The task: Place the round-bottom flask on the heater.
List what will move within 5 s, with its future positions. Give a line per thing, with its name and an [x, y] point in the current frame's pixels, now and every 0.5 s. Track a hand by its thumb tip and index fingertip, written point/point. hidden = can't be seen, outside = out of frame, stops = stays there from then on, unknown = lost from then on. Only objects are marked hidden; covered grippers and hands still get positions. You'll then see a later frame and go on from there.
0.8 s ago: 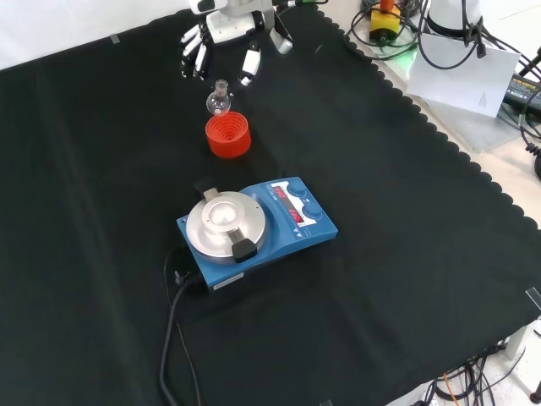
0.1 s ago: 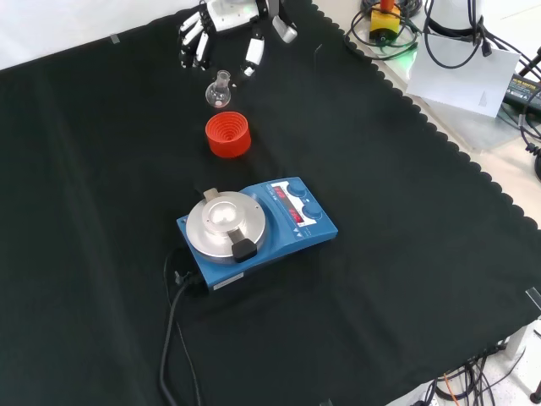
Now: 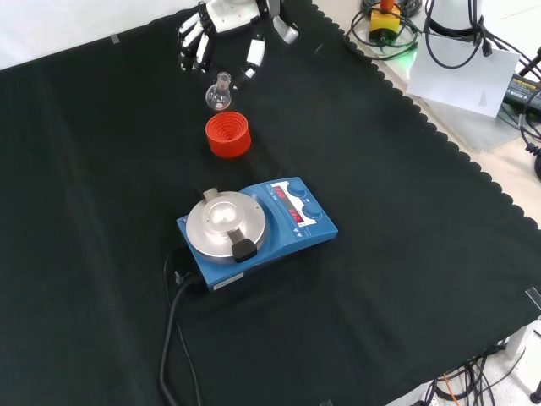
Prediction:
clear glass round-bottom flask: [219, 93] [219, 97] [220, 110] [220, 147] [222, 181] [228, 200] [225, 201] [224, 204] [222, 207] stops
white five-fingered robot hand: [234, 83]/[212, 78] [235, 86]/[212, 81] [237, 98]/[213, 93] [238, 134]/[213, 132] [240, 167]/[214, 167] [245, 186]/[219, 186] [241, 187]/[216, 188] [240, 190]/[214, 191] [238, 191]/[211, 192] [236, 186]/[206, 186] [236, 184]/[205, 184]

